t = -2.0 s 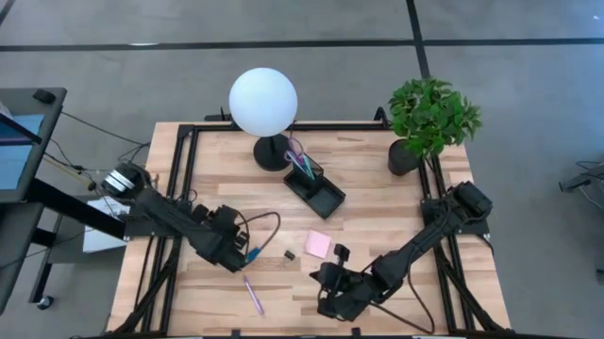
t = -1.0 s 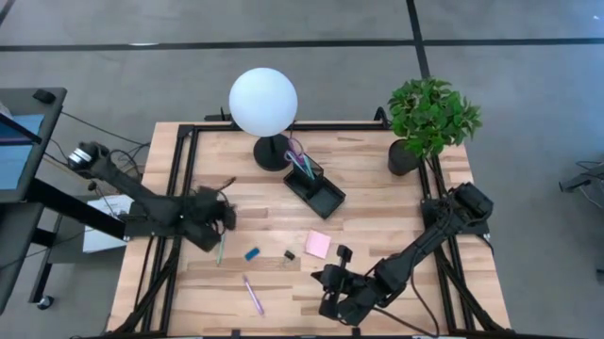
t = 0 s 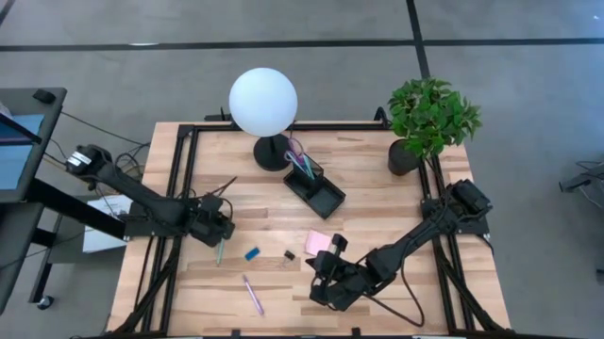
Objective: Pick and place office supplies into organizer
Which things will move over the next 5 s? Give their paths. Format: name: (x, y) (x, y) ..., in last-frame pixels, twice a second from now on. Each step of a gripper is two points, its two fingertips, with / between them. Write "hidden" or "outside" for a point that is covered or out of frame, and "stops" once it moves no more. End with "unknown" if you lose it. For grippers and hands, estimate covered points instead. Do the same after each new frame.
green pen: (222, 247) (222, 247) (214, 245) (209, 243) (219, 243) (232, 246) (245, 248) (252, 250) stops
robot's left gripper: (222, 213)/(230, 218) (219, 212)/(227, 216) (218, 212)/(225, 215) (223, 213)/(223, 214) (251, 212)/(251, 212) (256, 230)/(257, 231) (254, 237)/(257, 242) (252, 243)/(255, 248) (239, 251)/(242, 255) stops

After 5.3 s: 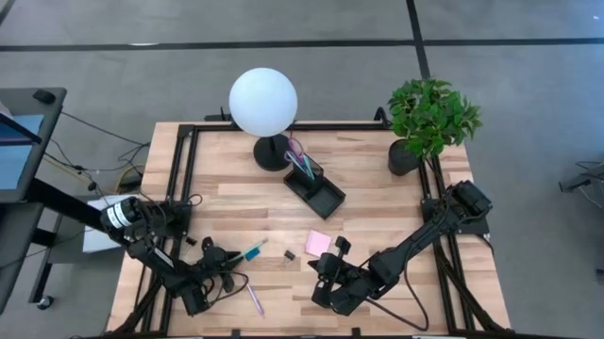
green pen: (250, 250) (250, 250) (250, 250) (250, 249) (251, 249) (251, 249) (251, 249) (253, 249) (254, 248) (255, 236) (256, 224)
robot's left gripper: (240, 252)/(242, 256) (240, 252)/(243, 256) (240, 252)/(243, 256) (241, 253)/(244, 257) (242, 254)/(242, 255) (243, 253)/(243, 253) (241, 252)/(243, 254) (244, 252)/(246, 255) (246, 250)/(247, 250) (244, 247)/(244, 248) (250, 230)/(251, 231)
robot's right gripper: (308, 263)/(308, 263) (308, 259)/(308, 259) (305, 263)/(305, 263) (301, 268)/(301, 268) (297, 271)/(297, 271) (287, 282)/(287, 282) (287, 283)/(287, 283) (287, 285)/(287, 285) (286, 284)/(286, 284) (279, 269)/(279, 269) (286, 270)/(287, 268)

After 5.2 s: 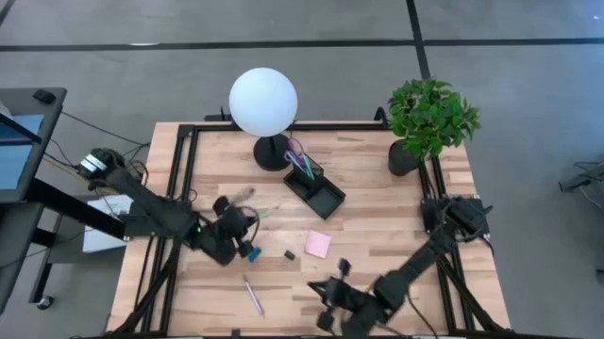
green pen: (257, 218) (285, 173) (298, 171) (308, 169) hidden hidden hidden (301, 166) stops
purple pen: (253, 295) (253, 295) (253, 295) (253, 295) (253, 295) (253, 295) (253, 295) (253, 295) (253, 295) (258, 290) (275, 284)
robot's left gripper: (256, 218)/(256, 219) (275, 175)/(275, 176) (295, 170)/(295, 170) (296, 166)/(296, 167) (297, 165)/(298, 169) (303, 169)/(304, 177) (293, 162)/(295, 171) (282, 192)/(285, 203) (277, 190)/(280, 201) stops
robot's right gripper: (308, 283)/(308, 283) (322, 295)/(322, 295) (327, 304)/(327, 304) (332, 310)/(332, 310) (332, 309)/(332, 309) (333, 304)/(333, 304) (326, 302)/(326, 301) (282, 306)/(283, 299) (241, 311)/(241, 304) (254, 308)/(255, 302) (267, 292)/(269, 286)

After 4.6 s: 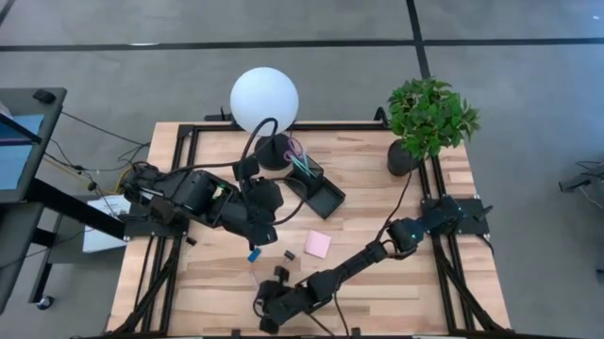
purple pen: (260, 289) (278, 282) (294, 275) stops
robot's right gripper: (257, 301)/(258, 295) (273, 296)/(274, 290) (289, 294)/(291, 288) (320, 274)/(323, 268) (343, 269)/(347, 263) (301, 294)/(302, 287) (296, 288)/(297, 281) (306, 274)/(306, 267) (305, 279)/(306, 272) (305, 280)/(306, 274) (299, 280)/(300, 274)

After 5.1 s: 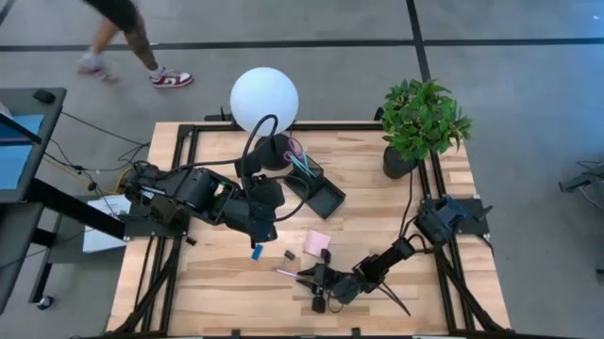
purple pen: (293, 275) (293, 274) (293, 272) (294, 271) (299, 245) (306, 210) (311, 186) hidden hidden hidden hidden
robot's left gripper: (278, 188)/(281, 199) (278, 188)/(281, 199) (278, 188)/(281, 198) (278, 188)/(281, 198) (278, 186)/(283, 197) (277, 187)/(281, 197) (260, 167)/(265, 178) (258, 162)/(262, 173) stops
robot's right gripper: (299, 279)/(300, 273) (300, 276)/(301, 270) (301, 275)/(302, 271) (302, 273)/(302, 271) (300, 267)/(301, 266) (306, 233)/(307, 232) (321, 183)/(322, 181) (322, 178)/(323, 177) (314, 181)/(315, 180) (313, 177)/(314, 174) (308, 169)/(311, 161)

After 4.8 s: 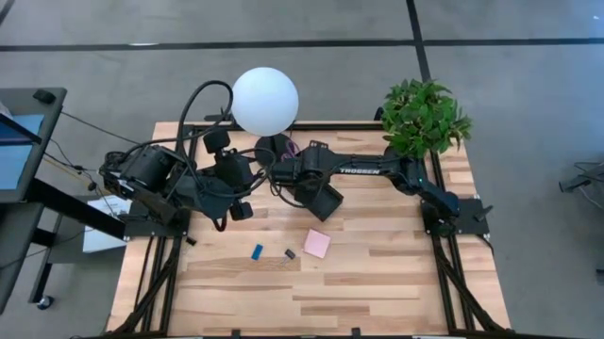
robot's left gripper: (258, 160)/(262, 171) (258, 156)/(262, 168) (260, 166)/(265, 177) (242, 189)/(246, 200) (203, 208)/(209, 214) (184, 219)/(192, 223) (189, 233)/(194, 240) (186, 235)/(191, 241) (190, 242)/(195, 247) (233, 260)/(237, 267) (215, 271)/(220, 278)
robot's right gripper: (310, 173)/(312, 167) (305, 190)/(308, 183) (300, 261)/(304, 254) (321, 265)/(326, 258) (326, 252)/(330, 244) (320, 242)/(325, 234) (318, 236)/(323, 229) (319, 237)/(323, 230) (319, 238)/(323, 230) (317, 231)/(321, 223) (318, 237)/(322, 230)

